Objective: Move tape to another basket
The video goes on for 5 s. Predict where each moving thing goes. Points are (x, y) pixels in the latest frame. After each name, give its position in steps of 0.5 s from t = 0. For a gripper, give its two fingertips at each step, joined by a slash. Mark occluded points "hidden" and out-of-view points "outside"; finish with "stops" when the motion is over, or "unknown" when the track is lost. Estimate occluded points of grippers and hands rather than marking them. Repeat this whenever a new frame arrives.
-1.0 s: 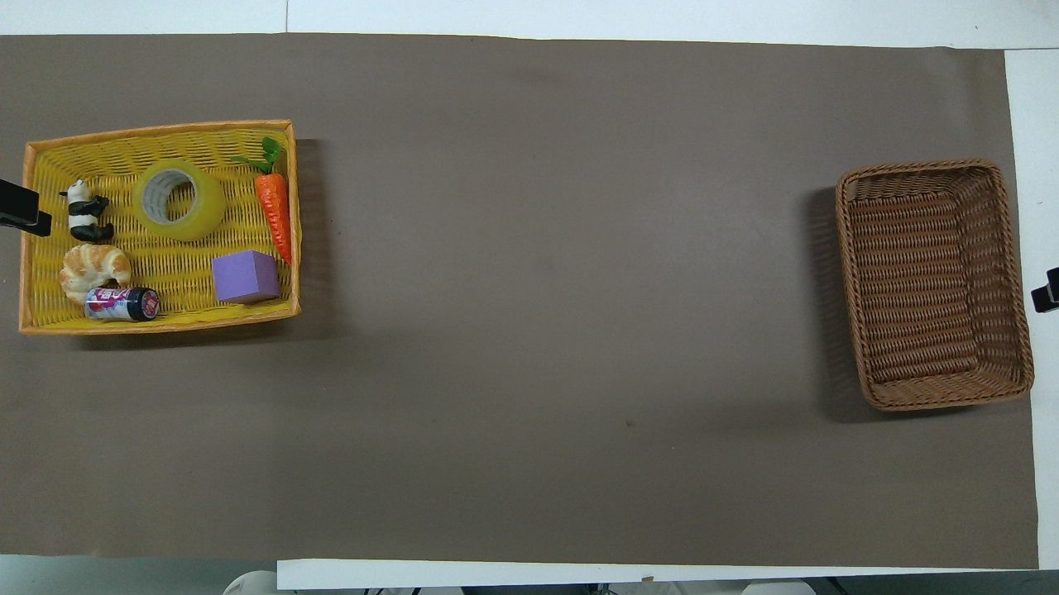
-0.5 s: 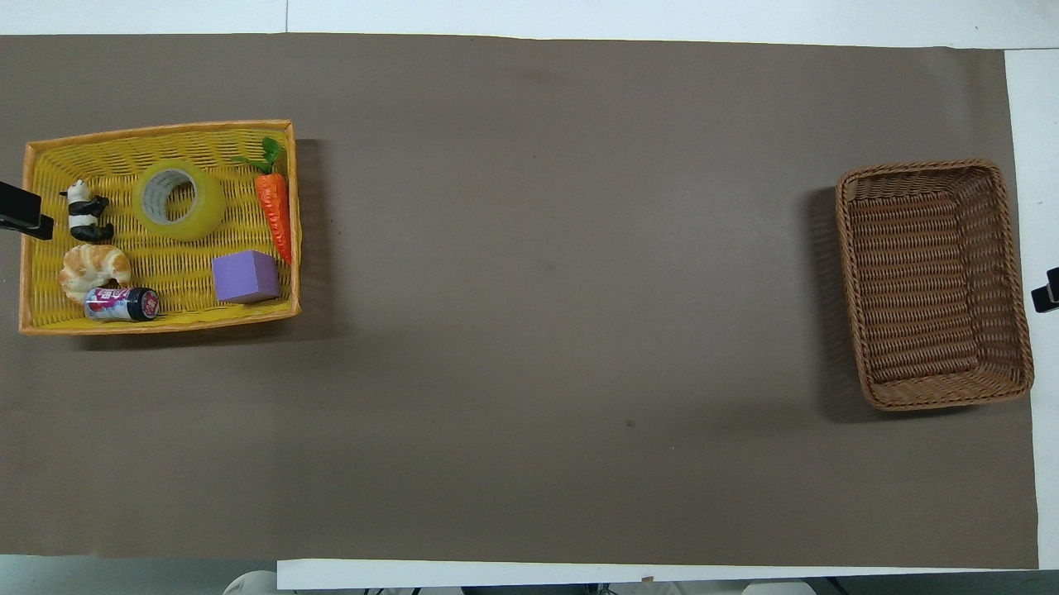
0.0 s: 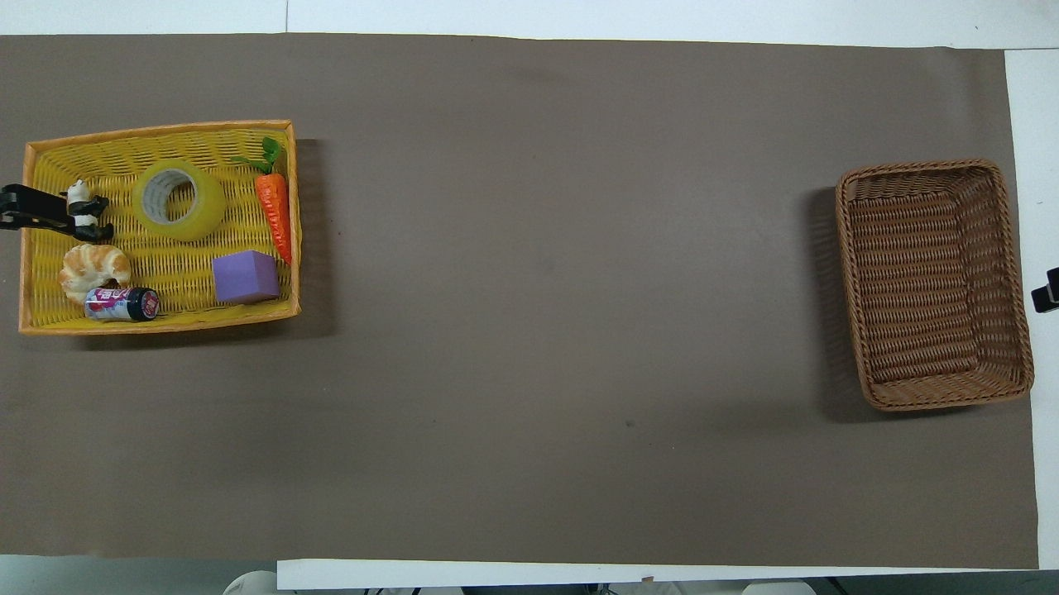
yellow tape roll: (179, 200) (179, 200) (179, 200) (178, 202) (171, 194) (276, 169) (416, 193) (465, 210) stops
robot's left gripper: (66, 226)/outside (147, 203)/(88, 212) (152, 199)/(106, 207) (174, 220)/(132, 228) (162, 214)/(149, 217) (224, 171)/(210, 178) (434, 225)/(419, 231) (441, 226)/(426, 233) stops
robot's right gripper: outside/(1042, 304) outside/(1042, 304) outside/(1042, 304) outside/(1042, 304) outside/(1042, 304) outside/(1042, 304) outside/(991, 286) (789, 224)/(761, 205) (589, 210)/(573, 169) (522, 230)/(504, 191) (504, 240)/(480, 205)

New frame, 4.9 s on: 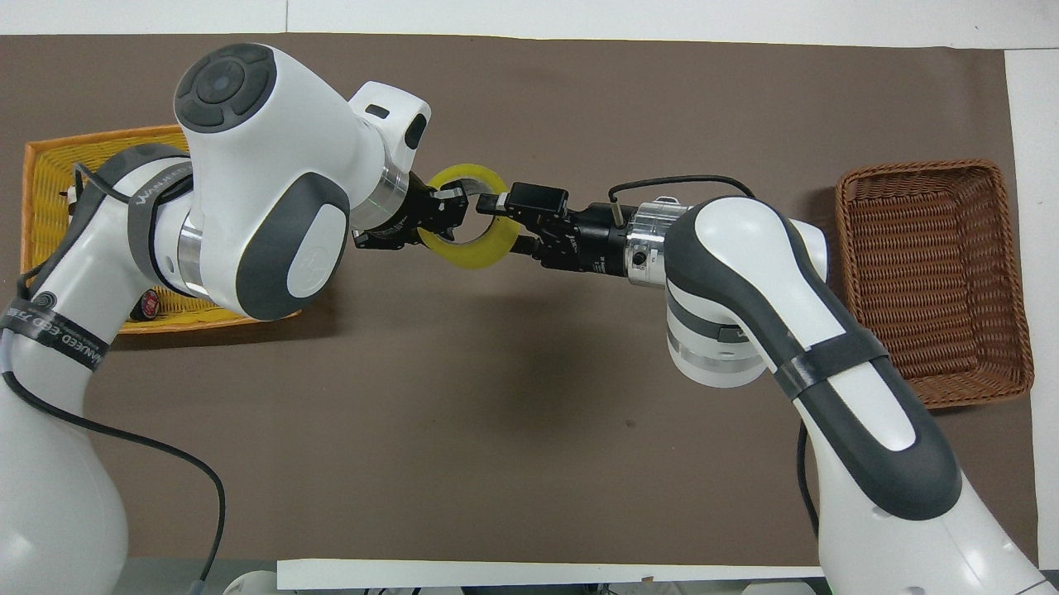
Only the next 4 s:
yellow tape roll: (470, 217) (470, 216) (495, 211) (617, 190) (807, 212) (925, 258) (917, 275) stops
robot's left gripper: (445, 232)/(431, 238) (447, 232)/(432, 239) (450, 229)/(432, 237) (308, 159)/(238, 199) outside outside outside (17, 219)/outside outside
robot's right gripper: (507, 238)/(484, 202) (495, 230)/(480, 210) (499, 225)/(485, 206) (572, 210)/(560, 192) (839, 212)/(835, 198) (952, 275)/(950, 271) (930, 281)/(926, 279) (960, 271)/(944, 271) (1046, 220)/(990, 240)

